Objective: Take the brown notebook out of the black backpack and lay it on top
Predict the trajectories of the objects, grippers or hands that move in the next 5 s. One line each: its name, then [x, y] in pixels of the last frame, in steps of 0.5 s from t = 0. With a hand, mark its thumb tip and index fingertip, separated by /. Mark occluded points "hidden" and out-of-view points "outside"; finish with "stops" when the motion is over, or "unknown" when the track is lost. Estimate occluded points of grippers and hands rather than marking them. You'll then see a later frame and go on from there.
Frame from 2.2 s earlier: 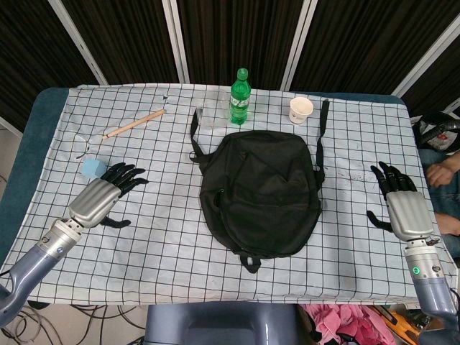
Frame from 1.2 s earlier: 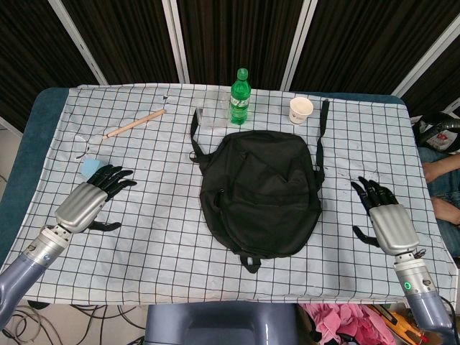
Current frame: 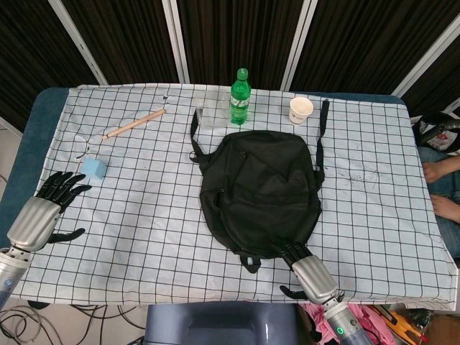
left robot hand: [85, 231]/[91, 187] [88, 230]/[94, 187] [87, 231]/[94, 187] [90, 233]/[99, 191] [94, 236]/[105, 194] [104, 238]/[118, 197] [132, 242]/[150, 206] [181, 239]/[204, 208] [216, 240]/[240, 212] [232, 238]/[253, 214] [241, 234]/[258, 213]
right robot hand: [281, 287]/[272, 244] [277, 270]/[272, 229] [278, 259]/[275, 219] [282, 251]/[283, 211] [285, 241]/[291, 203] [292, 218]/[298, 185] [310, 193]/[311, 161] [315, 189]/[315, 157] [317, 192]/[316, 164] [318, 195]/[317, 169] [319, 196]/[317, 170]

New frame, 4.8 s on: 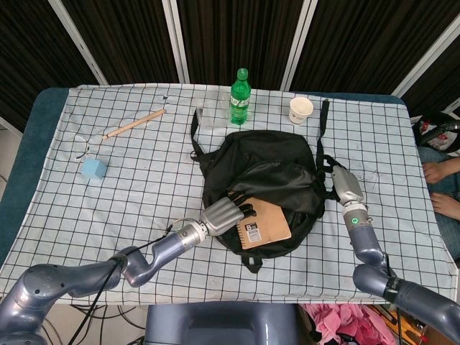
brown spiral notebook: [257, 213] [259, 213] [260, 212] [261, 211] [262, 205] [262, 203] [260, 203] [257, 205] [242, 206] [227, 187] [188, 163]
left robot hand: [238, 236]/[256, 213] [243, 232]/[260, 213] [245, 229]/[260, 212] [248, 226]/[259, 213] [249, 218]/[254, 208] [247, 213]/[254, 203] [244, 206]/[251, 196] [239, 202]/[248, 191] [222, 201]/[231, 182] [197, 187]/[206, 170] [157, 164]/[164, 148]
right robot hand: [318, 196]/[317, 170] [319, 195]/[318, 170] [320, 195]/[318, 170] [320, 195]/[318, 170] [320, 195]/[318, 170] [321, 195]/[319, 170] [321, 195]/[319, 170] [321, 195]/[319, 169] [323, 196]/[321, 170] [319, 202]/[318, 175] [304, 232]/[299, 201]

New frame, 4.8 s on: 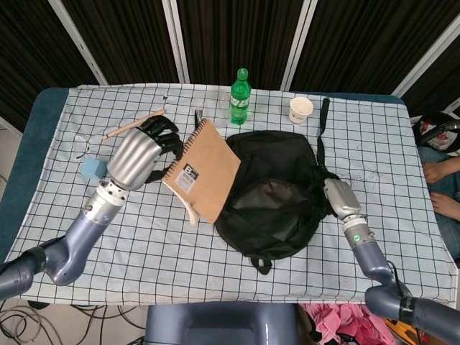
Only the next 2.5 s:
black backpack: [269, 194] [262, 203] stops
brown spiral notebook: [202, 171] [166, 151] [188, 154] [239, 184] [241, 209] [229, 218]
left robot hand: [171, 171]/[179, 155] [137, 152]/[142, 138] [162, 153]/[168, 140] [207, 177]/[218, 162] [195, 196]/[209, 173] [138, 201]/[150, 170]
right robot hand: [312, 212]/[309, 183] [293, 262]/[283, 226] [303, 263]/[299, 213] [321, 244]/[320, 194] [332, 232]/[335, 181] [348, 223]/[353, 172]

